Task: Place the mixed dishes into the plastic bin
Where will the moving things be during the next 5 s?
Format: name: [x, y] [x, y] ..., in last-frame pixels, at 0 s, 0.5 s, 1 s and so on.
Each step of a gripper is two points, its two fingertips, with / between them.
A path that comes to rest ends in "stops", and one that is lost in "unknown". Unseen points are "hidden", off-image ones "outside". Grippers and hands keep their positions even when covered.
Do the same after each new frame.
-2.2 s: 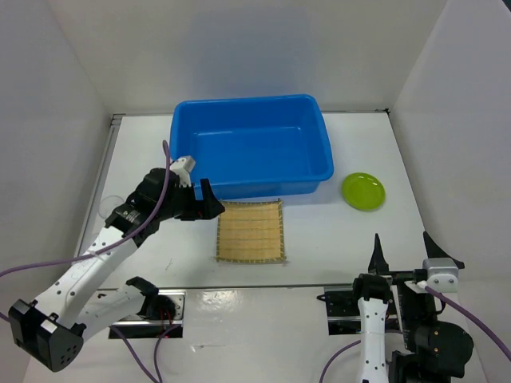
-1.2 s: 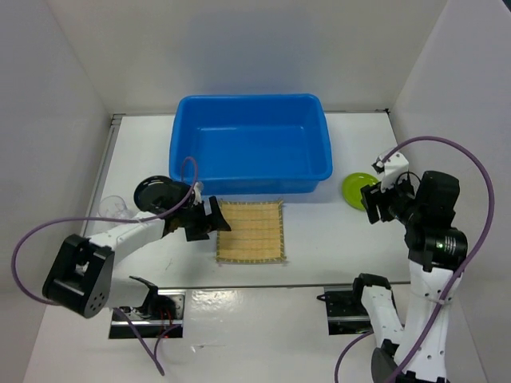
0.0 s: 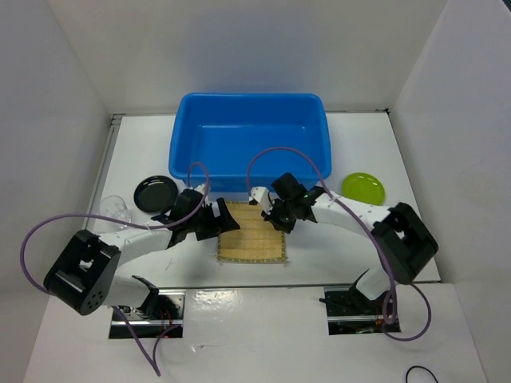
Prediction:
square woven bamboo tray: [251, 231] [263, 227] [270, 230] [270, 236] [267, 245] [265, 252] [272, 253] [280, 253] [283, 252] [278, 240] [263, 218]
robot's left gripper: [218, 234]/[238, 227] [228, 229]/[244, 223] [243, 240]/[245, 239] [241, 245]/[244, 244] [233, 240]/[235, 240] [232, 249]/[233, 249] [236, 251]/[239, 250] [249, 256]/[254, 252] [254, 256]/[256, 255] [251, 247]/[251, 247] [237, 224]/[237, 224]
robot's right gripper: [276, 229]/[276, 229] [275, 223]/[275, 223] [278, 222]/[278, 222] [280, 221]/[280, 221] [296, 212]/[296, 212] [285, 230]/[285, 230] [276, 232]/[276, 232] [274, 231]/[274, 231] [275, 231]/[275, 231] [286, 219]/[286, 219] [311, 189]/[311, 189]

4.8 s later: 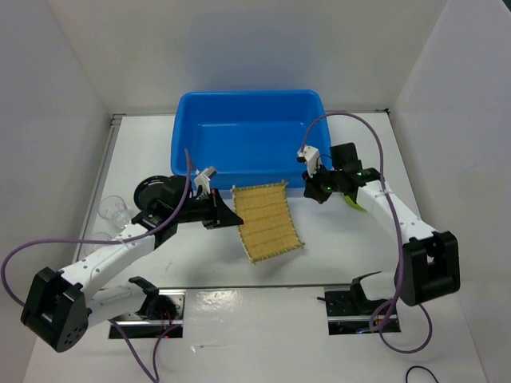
blue plastic bin: [252, 140] [252, 140] [253, 141] [255, 146] [257, 148] stops
square woven bamboo tray: [267, 221] [255, 211] [252, 204] [254, 209] [257, 219] [261, 203] [267, 163] [270, 143] [269, 154] [270, 159] [269, 160]
robot's left gripper: [243, 222]/[243, 222] [231, 216]/[231, 216] [229, 195]/[229, 195] [232, 196]/[232, 196] [232, 208]/[232, 208] [234, 199]/[234, 199] [241, 138]/[241, 138] [247, 133]/[247, 133] [249, 150]/[249, 149] [226, 136]/[243, 128] [139, 126]/[163, 116]
robot's right gripper: [305, 195]/[305, 195] [315, 186]/[315, 186] [330, 173]/[330, 173] [332, 173]/[332, 173] [332, 173]/[332, 173] [333, 173]/[333, 173] [344, 169]/[344, 169] [347, 167]/[347, 167] stops

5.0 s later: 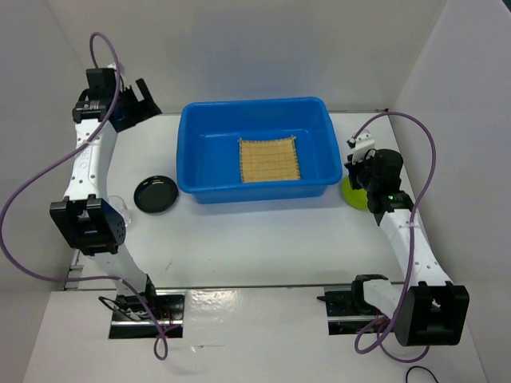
round black plate: [156, 194] [156, 194] [156, 194] [153, 191] [162, 180] [170, 178] [172, 179] [172, 179] [173, 177] [137, 149] [191, 119]
robot's left gripper: [138, 123]/[162, 112] [147, 164]/[170, 156] [145, 175]/[169, 168] [142, 190]/[164, 181] [156, 176]/[175, 166] [154, 177]/[173, 166] [142, 189]/[160, 175] [157, 182]/[168, 169] [173, 183]/[173, 181] [138, 158]/[140, 156] [175, 95]/[176, 93]
robot's right gripper: [349, 168]/[349, 168] [347, 169]/[347, 169] [345, 170]/[345, 170] stops

